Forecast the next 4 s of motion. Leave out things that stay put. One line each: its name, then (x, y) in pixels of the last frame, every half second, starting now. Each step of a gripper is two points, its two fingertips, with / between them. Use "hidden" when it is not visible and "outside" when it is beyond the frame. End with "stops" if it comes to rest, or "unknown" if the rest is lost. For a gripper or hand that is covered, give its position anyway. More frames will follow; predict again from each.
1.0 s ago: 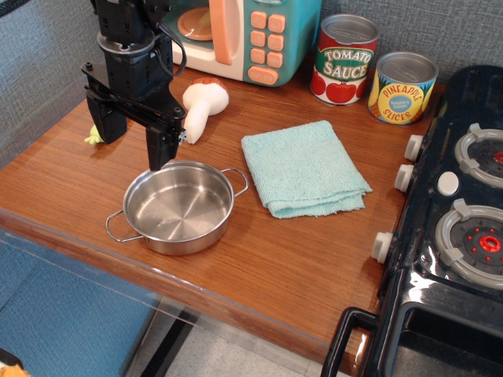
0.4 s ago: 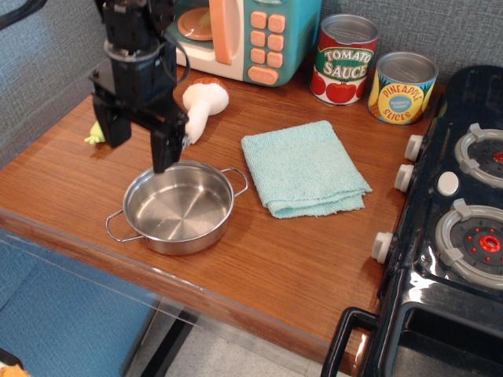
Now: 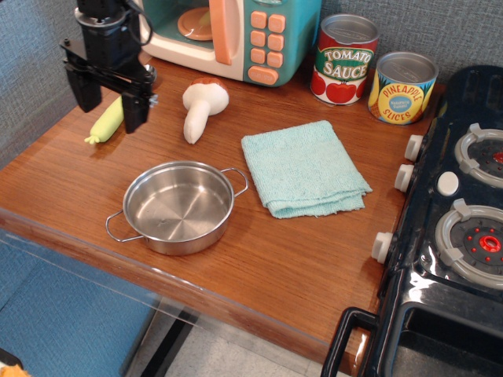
spoon with yellow-green handle: (120, 106) (120, 106) (121, 105) (134, 104) (204, 79) (297, 145) (320, 163) (305, 154) (303, 161)
black robot gripper: (90, 108)/(133, 130) (89, 124)/(130, 141) (98, 124)/(130, 136) (108, 121)/(131, 131) (174, 98)/(199, 109) (266, 165)/(292, 181) (288, 184)/(316, 200) (275, 173)/(306, 190) (270, 165)/(319, 192)

